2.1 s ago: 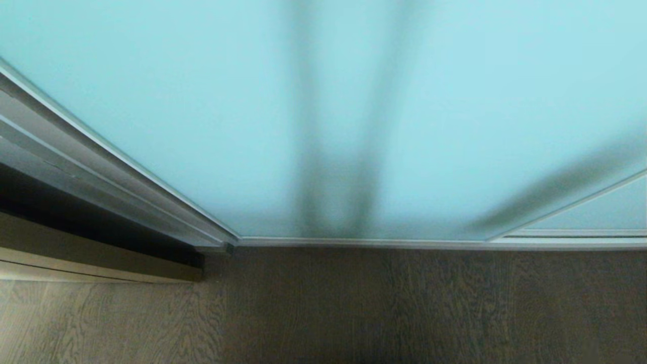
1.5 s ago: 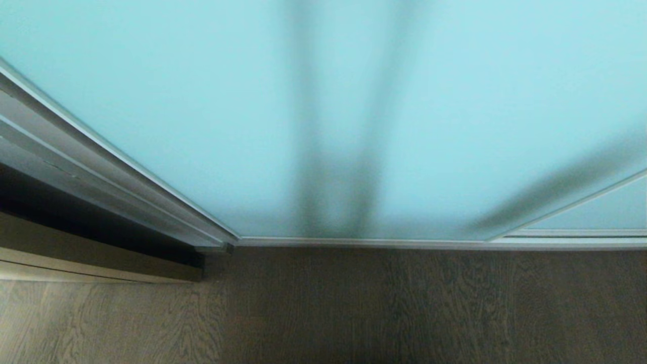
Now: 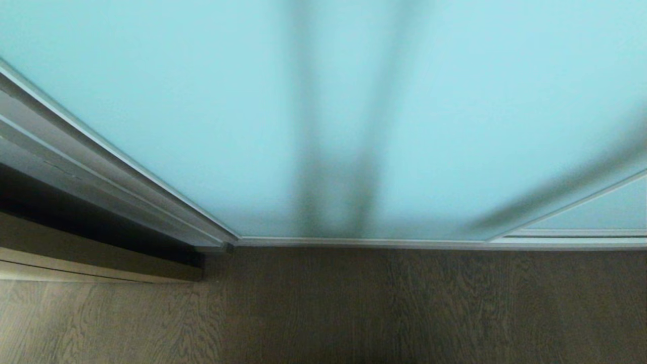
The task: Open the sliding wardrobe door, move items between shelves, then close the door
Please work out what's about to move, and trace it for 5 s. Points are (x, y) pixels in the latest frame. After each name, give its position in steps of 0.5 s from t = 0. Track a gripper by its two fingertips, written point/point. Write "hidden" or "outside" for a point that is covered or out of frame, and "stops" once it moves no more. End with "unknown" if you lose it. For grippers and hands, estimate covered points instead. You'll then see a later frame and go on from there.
frosted glass sliding wardrobe door: (356, 104) (356, 104) (356, 104) (356, 104) (356, 104) (356, 104) (356, 104) (363, 104) (381, 105) (395, 107) (406, 108)

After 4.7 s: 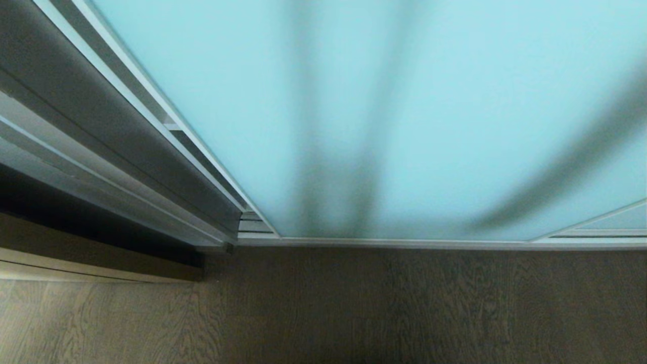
frosted glass sliding wardrobe door: (400, 107) (409, 108) (413, 109) stops

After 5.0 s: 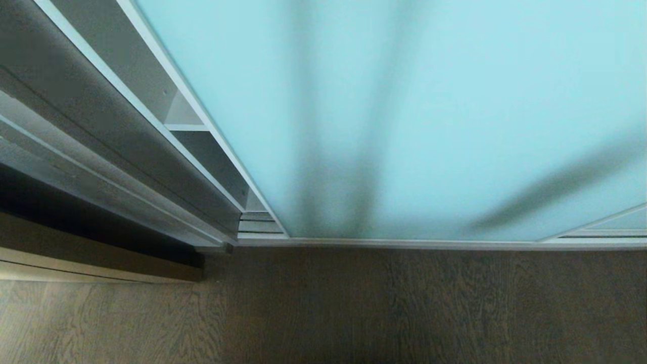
frosted glass sliding wardrobe door: (414, 109) (414, 109) (414, 109) (414, 109) (414, 109) (414, 109) (424, 110) (441, 113) (459, 115) (492, 121) (526, 128)
robot's left gripper: outside outside outside (11, 42)/(12, 42) (101, 35)/(102, 34) (148, 40)/(149, 40) (169, 17)/(170, 16) outside outside (340, 37)/(341, 37) (367, 27)/(369, 27)

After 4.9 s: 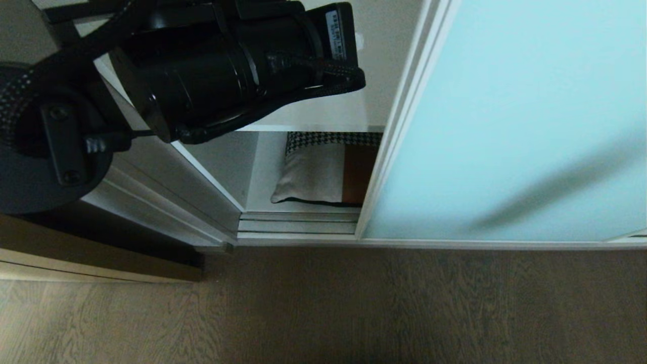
frosted glass sliding wardrobe door: (519, 125) (545, 136) (563, 149) (573, 169) (581, 184) (584, 190) stops
robot's left gripper: (357, 33)/(358, 33) (396, 56)/(397, 56) (438, 83)/(439, 83) (497, 120)/(498, 121) (547, 160)/(548, 160) (566, 173)/(568, 174) (435, 92)/(436, 92) (353, 58)/(354, 58) (203, 54)/(205, 54) (57, 127)/(59, 127) outside

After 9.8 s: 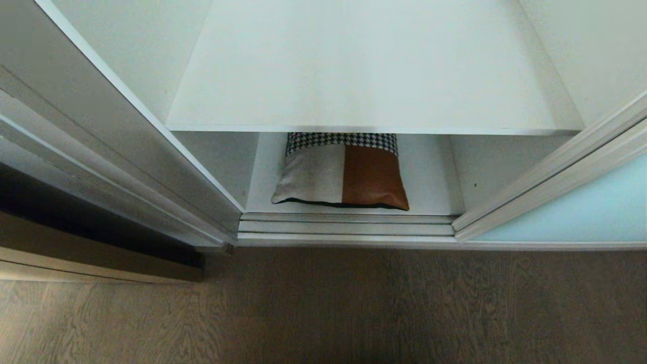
robot's right gripper: outside outside outside outside outside (590, 354)/(590, 354) (517, 308)/(518, 308) (484, 282)/(484, 282) (460, 280)/(461, 280) (455, 275)/(456, 276) (455, 249)/(468, 253)

